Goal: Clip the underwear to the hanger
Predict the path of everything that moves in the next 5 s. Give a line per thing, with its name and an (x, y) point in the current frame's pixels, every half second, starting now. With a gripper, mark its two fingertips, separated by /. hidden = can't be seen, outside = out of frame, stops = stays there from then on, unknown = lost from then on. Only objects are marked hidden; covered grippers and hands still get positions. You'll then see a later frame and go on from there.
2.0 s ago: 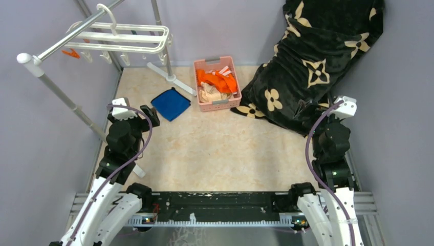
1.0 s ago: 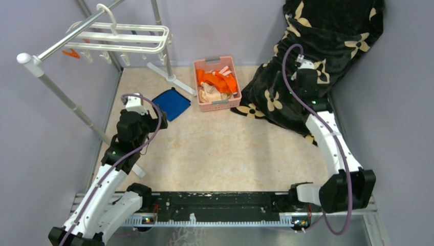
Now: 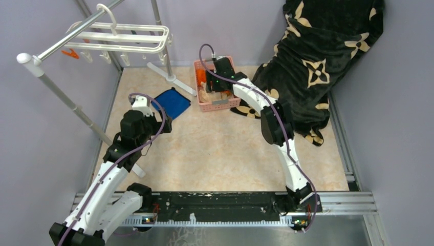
cream boxer underwear: (213, 93) (213, 93) (213, 89) (207, 71) (225, 88) (246, 134) (229, 161) (229, 161) (229, 161) (229, 161) (230, 156)
robot's left gripper: (151, 119)/(170, 118) (151, 119)/(170, 118) (148, 119)/(168, 117) (148, 119)/(167, 117) (148, 115)/(166, 114) (154, 112)/(172, 112) (157, 118)/(175, 117) (171, 140)/(186, 136) (182, 149)/(195, 147) (191, 156)/(203, 156) (197, 153)/(201, 153)
robot's right gripper: (206, 91)/(218, 89) (206, 94)/(210, 94) (206, 82)/(206, 82) (207, 50)/(208, 50) (226, 63)/(226, 63) (242, 101)/(242, 101) (202, 152)/(212, 142) (252, 134)/(265, 134) (245, 138)/(256, 138) (243, 138)/(252, 138) (244, 138)/(248, 138)

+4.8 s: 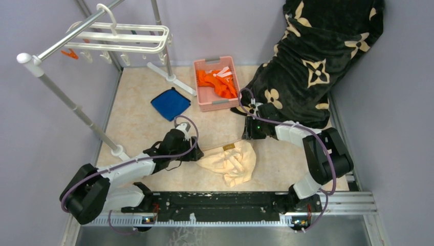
cream boxer underwear: (229, 161) (231, 147) (232, 132) (233, 141) (229, 159) (222, 160) (216, 158) stops
robot's left gripper: (193, 154)/(203, 154) (198, 145)/(198, 145) (197, 117)/(197, 117) (199, 125)/(199, 125) (207, 145)/(207, 145) (195, 135)/(195, 135) (185, 138)/(185, 138) (184, 142)/(184, 142) stops
robot's right gripper: (243, 137)/(250, 137) (247, 131)/(247, 131) (259, 109)/(259, 109) (261, 113)/(261, 113) (262, 129)/(269, 128) (252, 135)/(263, 135) (243, 138)/(252, 138) (236, 135)/(243, 136) (235, 133)/(240, 133) (237, 134)/(239, 134) (238, 130)/(247, 131)

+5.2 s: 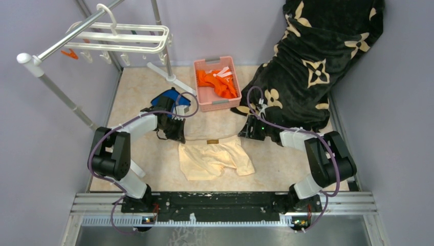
cream boxer underwear: (214, 157) (214, 157) (214, 156) (216, 142) (217, 138) (216, 163) (219, 156) (222, 149) (222, 149) (221, 150) (218, 152)
robot's left gripper: (184, 142)/(184, 142) (184, 142)/(184, 142) (184, 141)/(184, 141) (184, 120)/(184, 120) (176, 124)/(176, 124) (173, 145)/(173, 145) (191, 128)/(191, 128) (189, 117)/(195, 117) (189, 138)/(198, 138) (194, 154)/(203, 155) (188, 162)/(197, 161)
robot's right gripper: (238, 135)/(247, 136) (237, 136)/(242, 137) (238, 137)/(239, 137) (246, 115)/(246, 115) (258, 122)/(258, 122) (260, 150)/(261, 150) (255, 137)/(255, 137) (258, 127)/(263, 128) (260, 133)/(268, 134) (257, 146)/(265, 147) (257, 146)/(265, 147)

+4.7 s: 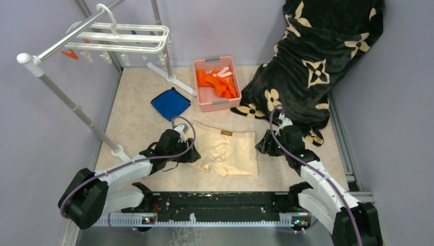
robot's left gripper: (191, 156)/(200, 156) (185, 162)/(195, 161) (180, 136)/(192, 136) (185, 129)/(195, 131) (183, 131)/(193, 133) (184, 131)/(190, 133) (186, 130)/(195, 133) (185, 131)/(190, 132) (187, 130)/(187, 130) (193, 130)/(193, 130) (191, 130)/(191, 130)
robot's right gripper: (256, 146)/(264, 147) (257, 145)/(266, 146) (255, 141)/(263, 142) (254, 141)/(262, 142) (253, 140)/(261, 141) (253, 141)/(261, 141) (253, 141)/(261, 141) (252, 141)/(261, 141) (252, 140)/(261, 141) (244, 135)/(252, 135) (239, 128)/(247, 129)

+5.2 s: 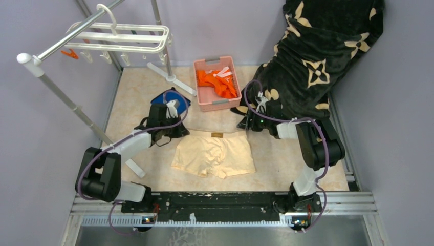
cream boxer underwear: (214, 153) (213, 154) (212, 152) (212, 152) (211, 152) (215, 156) (221, 165) (221, 164) (221, 160) stops
robot's left gripper: (188, 132)/(188, 132) (182, 137)/(182, 137) (182, 133)/(182, 133) (182, 132)/(182, 132) (181, 132)/(181, 132) (183, 134)/(183, 134) (193, 152)/(193, 152) (190, 140)/(190, 139) (175, 133)/(185, 131) (161, 121)/(174, 118) (160, 124)/(173, 121)
robot's right gripper: (238, 126)/(245, 127) (238, 126)/(245, 127) (238, 128)/(244, 129) (238, 130)/(243, 130) (237, 131)/(240, 131) (247, 134)/(247, 134) (258, 148)/(258, 148) (255, 140)/(256, 140) (257, 127)/(266, 127) (243, 82)/(250, 84) (191, 36)/(196, 41)

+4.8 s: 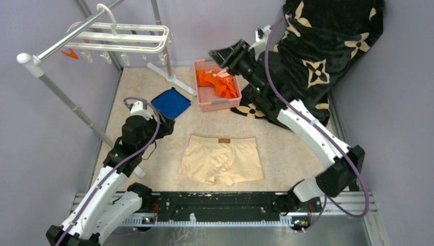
white clip hanger: (117, 38) (117, 38) (117, 38) (117, 37) (111, 41) (105, 37) (103, 32) (129, 49) (172, 58) (222, 69) (225, 92)
robot's left gripper: (160, 123)/(173, 120) (160, 125)/(172, 122) (159, 126)/(172, 123) (160, 127)/(172, 124) (159, 127)/(172, 124) (159, 127)/(172, 124) (159, 128)/(172, 125) (160, 128)/(173, 125) (158, 128)/(173, 125) (162, 121)/(178, 122) (168, 114)/(182, 121)
robot's right gripper: (210, 53)/(216, 56) (168, 34)/(174, 41) (158, 39)/(163, 46) (155, 39)/(157, 42) (153, 38)/(154, 40) (151, 40)/(151, 43) (152, 39)/(152, 41) (172, 51)/(172, 53) (213, 59)/(212, 61) (264, 73)/(264, 75) (268, 90)/(267, 92)

